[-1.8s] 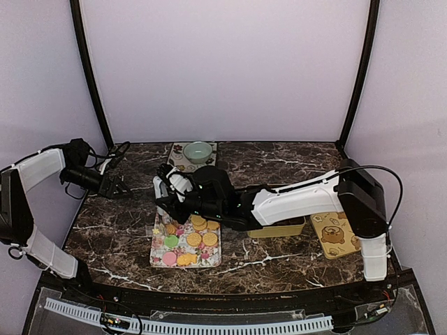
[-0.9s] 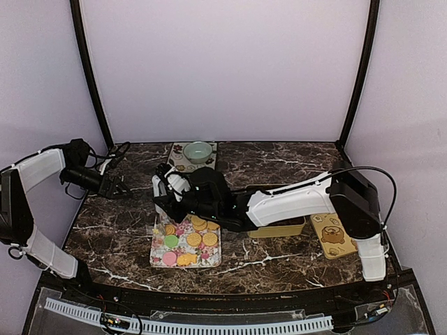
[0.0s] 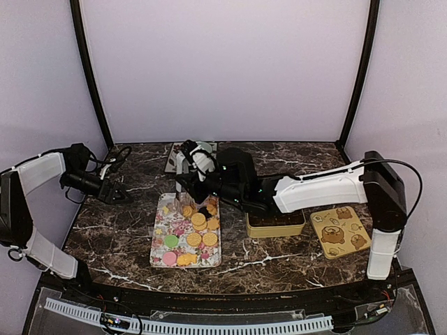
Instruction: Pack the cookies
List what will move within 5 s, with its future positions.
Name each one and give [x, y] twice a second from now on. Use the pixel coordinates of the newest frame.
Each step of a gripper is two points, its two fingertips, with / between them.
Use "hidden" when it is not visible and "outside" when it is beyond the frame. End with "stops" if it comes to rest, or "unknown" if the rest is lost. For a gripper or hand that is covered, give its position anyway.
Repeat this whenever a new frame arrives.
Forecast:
white-handled tongs: [181, 184] [212, 181] [244, 177] [270, 174] [272, 174] [272, 178] [256, 179] [208, 187] [163, 213] [159, 216] [160, 216]
small golden cookie: [186, 211] [215, 208] [243, 205] [267, 202] [268, 202] [269, 209] [268, 214] [268, 214] hidden hidden hidden
robot's right gripper: [177, 177]/[184, 170] [223, 160]/[231, 155] [263, 167]/[271, 162] [267, 166]/[276, 162] [270, 167]/[278, 163] [270, 171]/[279, 166] [268, 170]/[278, 165] [200, 185]/[210, 176] [155, 211]/[163, 201] stops

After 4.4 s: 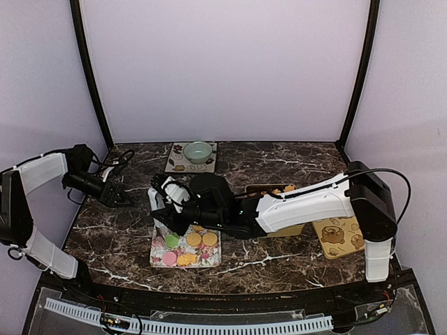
white-handled tongs: [159, 216] [160, 216] [160, 216] [194, 188] [239, 157] [267, 170] [285, 179] [284, 179] [286, 177] [288, 175] [289, 173]
green round cookie: [171, 241] [174, 239] [174, 239] [199, 214] [233, 187] [263, 199] [282, 207] stops
robot's right gripper: [152, 214]/[160, 204] [155, 213]/[162, 203] [155, 213]/[162, 204] [167, 200]/[174, 192] [248, 153]/[256, 148] [282, 170]/[291, 166] [280, 171]/[291, 165] [280, 171]/[289, 167] [283, 169]/[291, 165] [282, 169]/[291, 165] [286, 164]/[293, 161]

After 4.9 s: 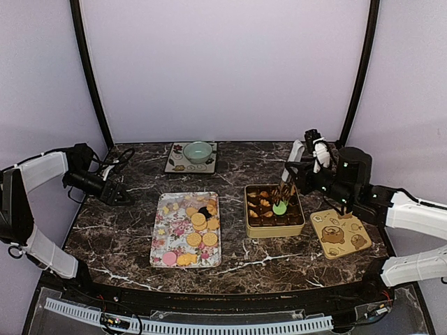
white-handled tongs: [289, 172] [291, 176] [291, 180] [280, 181] [271, 182] [271, 182] [272, 182] [279, 178] [278, 174] [227, 181] [199, 188]
robot's right gripper: [285, 164]/[293, 161] [285, 169]/[292, 166] [288, 171]/[296, 167] [271, 170]/[280, 166] [265, 173]/[274, 168] [266, 174]/[276, 169] [265, 174]/[274, 170] [274, 166]/[283, 163] [278, 171]/[287, 167] [220, 162]/[228, 157] [186, 184]/[194, 178]

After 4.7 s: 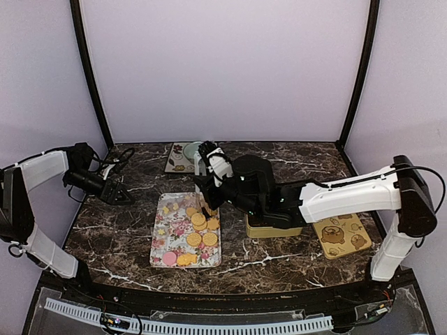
white-handled tongs: [200, 184] [198, 190] [196, 196] [193, 200] [193, 196] [197, 191] [226, 168] [292, 175] [298, 181] stops
round tan biscuit: [198, 219] [198, 219] [198, 219] [198, 219] [199, 219] [202, 215] [226, 194] [287, 200] [295, 206] stops
robot's right gripper: [194, 177]/[203, 171] [185, 184]/[193, 178] [184, 185]/[192, 179] [183, 191]/[197, 180] [185, 186]/[194, 180] [186, 180]/[194, 174] [234, 153]/[243, 148] [295, 160]/[304, 157] [297, 167]/[306, 164] stops

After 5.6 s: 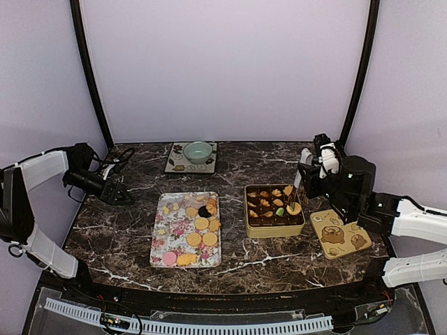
white-handled tongs: [300, 179] [301, 179] [302, 177] [303, 176] [301, 176] [301, 177] [305, 175] [309, 176] [308, 183] [306, 181] [300, 180]
robot's right gripper: [299, 164]/[309, 161] [299, 165]/[308, 162] [302, 160]/[310, 158] [302, 160]/[309, 157] [299, 164]/[306, 161] [300, 161]/[310, 158] [307, 160]/[316, 159] [311, 160]/[320, 159] [311, 168]/[318, 167] [307, 165]/[314, 164] [299, 162]/[305, 159]

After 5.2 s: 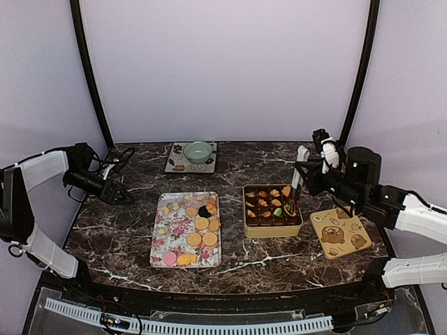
white-handled tongs: [297, 180] [294, 181] [293, 181] [296, 178] [295, 178] [294, 180] [291, 181] [291, 181] [290, 180] [287, 178] [279, 176]
robot's right gripper: [297, 163]/[303, 161] [293, 165]/[301, 161] [290, 167]/[297, 163] [292, 162]/[299, 158] [292, 161]/[298, 157] [291, 165]/[297, 160] [285, 170]/[290, 164] [288, 168]/[293, 163] [285, 166]/[289, 161] [291, 154]/[299, 146] [298, 151]/[299, 151]

